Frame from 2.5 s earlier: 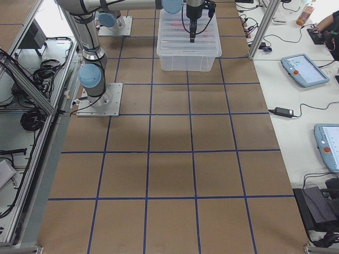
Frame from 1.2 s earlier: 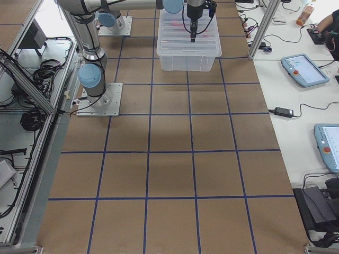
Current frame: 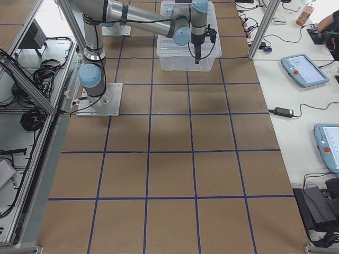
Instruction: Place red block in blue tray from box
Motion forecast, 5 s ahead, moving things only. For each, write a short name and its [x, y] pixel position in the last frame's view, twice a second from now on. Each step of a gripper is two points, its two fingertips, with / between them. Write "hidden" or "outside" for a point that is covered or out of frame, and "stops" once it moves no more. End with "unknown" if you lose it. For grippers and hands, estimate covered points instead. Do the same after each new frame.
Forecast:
clear plastic box lid: [189, 28] [189, 30] [189, 36] [190, 39] [190, 43] [190, 47] stops
right gripper: [197, 64]/[197, 61] [198, 68]/[198, 65] [201, 74]/[201, 71] [202, 77]/[202, 74] [202, 79]/[202, 76] [202, 81]/[202, 78] [200, 75]/[200, 72] [195, 61]/[195, 58] [189, 46]/[189, 44] [188, 41]/[188, 39] [188, 41]/[188, 39]

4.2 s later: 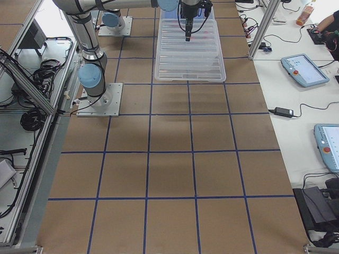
clear plastic box lid: [190, 49] [190, 49] [190, 49] [190, 49] [190, 49] [190, 49] [190, 49] [190, 49] [190, 49] [189, 43] [189, 35]
right gripper: [188, 41]/[188, 39] [188, 41]/[188, 39] [188, 41]/[188, 39] [188, 42]/[188, 40] [189, 43]/[189, 40] [192, 65]/[192, 61] [195, 88]/[195, 83] [194, 92]/[194, 86] [193, 95]/[193, 89] [193, 89]/[193, 83] [193, 77]/[193, 71]

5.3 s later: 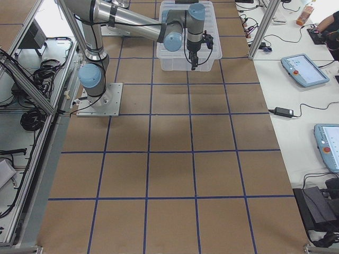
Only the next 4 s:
right gripper: [193, 70]/[193, 65] [192, 58]/[192, 53] [191, 46]/[191, 42] [190, 40]/[190, 36] stops

